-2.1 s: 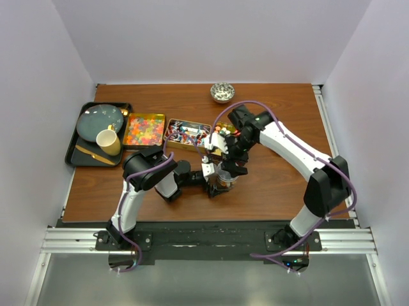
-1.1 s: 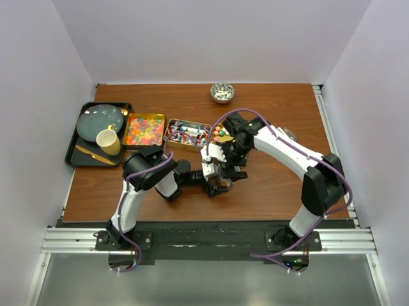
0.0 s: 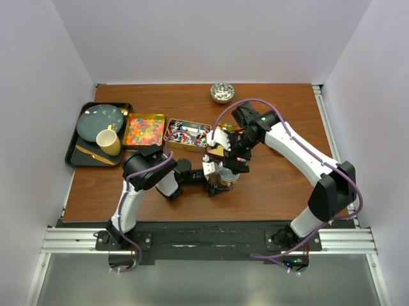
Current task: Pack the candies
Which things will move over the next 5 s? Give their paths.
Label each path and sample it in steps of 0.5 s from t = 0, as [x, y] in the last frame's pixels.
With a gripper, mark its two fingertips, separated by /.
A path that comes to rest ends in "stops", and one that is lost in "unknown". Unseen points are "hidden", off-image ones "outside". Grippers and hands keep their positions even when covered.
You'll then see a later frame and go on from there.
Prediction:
robot's right gripper: [233, 173]/[231, 152] [227, 177]/[225, 157] [229, 179]/[227, 159] [236, 182]/[233, 161] [245, 192]/[241, 172] [236, 175]/[232, 154] [235, 175]/[225, 156] [233, 176]/[223, 158] [230, 177]/[226, 159] [224, 176]/[231, 158] [230, 172]/[230, 151]

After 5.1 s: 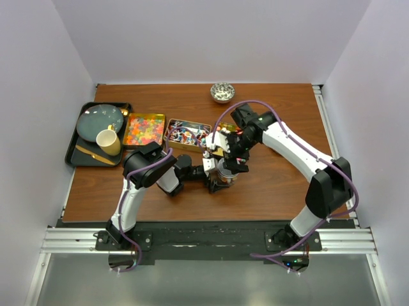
robot's right gripper: [232, 173]/[228, 152] [233, 179]/[222, 160] [233, 178]/[222, 158] [230, 177]/[224, 156] [232, 179]/[229, 158] [233, 170]/[229, 148] [234, 172]/[224, 153] [235, 174]/[225, 155] [234, 174]/[226, 156] [228, 175]/[232, 157] [228, 173]/[239, 158]

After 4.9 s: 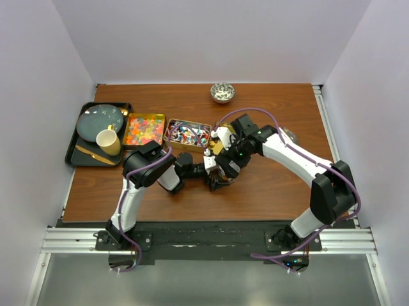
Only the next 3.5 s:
robot's left gripper: [226, 166]/[229, 183] [226, 166]/[229, 183] [226, 166]/[229, 183] [226, 166]/[229, 183] [227, 166]/[230, 183] [227, 167]/[230, 184] [218, 172]/[221, 189] [193, 150]/[201, 166]
robot's right gripper: [227, 176]/[238, 160] [231, 164]/[233, 145] [236, 172]/[225, 153] [237, 173]/[226, 154] [235, 174]/[228, 156] [234, 177]/[236, 161] [236, 179]/[240, 159] [264, 148]/[285, 136]

